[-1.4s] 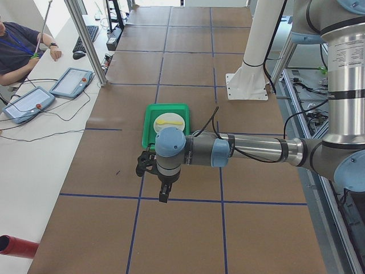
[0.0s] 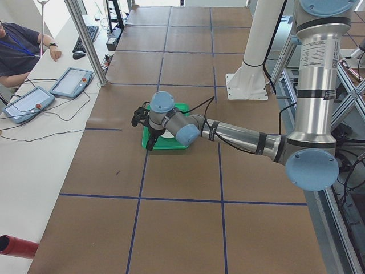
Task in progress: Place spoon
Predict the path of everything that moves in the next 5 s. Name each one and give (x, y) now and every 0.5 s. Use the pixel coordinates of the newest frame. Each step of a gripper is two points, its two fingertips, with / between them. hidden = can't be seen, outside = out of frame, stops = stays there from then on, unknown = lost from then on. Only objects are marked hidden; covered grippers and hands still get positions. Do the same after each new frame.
gripper: (149, 150)/(151, 148) (156, 138)/(158, 136) (162, 129)/(163, 126) (165, 127)/(166, 125) (168, 126)/(168, 123) (168, 126)/(169, 124) (169, 126)/(170, 124) (170, 126)/(171, 124) (170, 125)/(171, 123) (170, 125)/(171, 123) (171, 120)/(171, 118)

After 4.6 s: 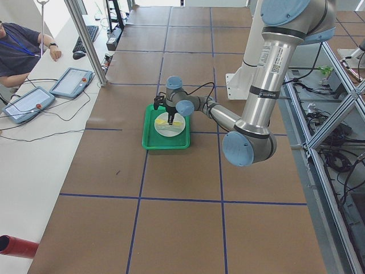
yellow plastic spoon: (168, 122) (168, 118) (168, 113) stops
gripper: (170, 124)/(171, 123) (171, 119)/(171, 118) (172, 114)/(172, 113) (173, 110)/(173, 109) (173, 112)/(173, 110) (171, 111)/(172, 109) (158, 113)/(159, 111) (156, 149)/(158, 146) (155, 185)/(156, 181) (159, 200)/(160, 195) (163, 204)/(164, 199)

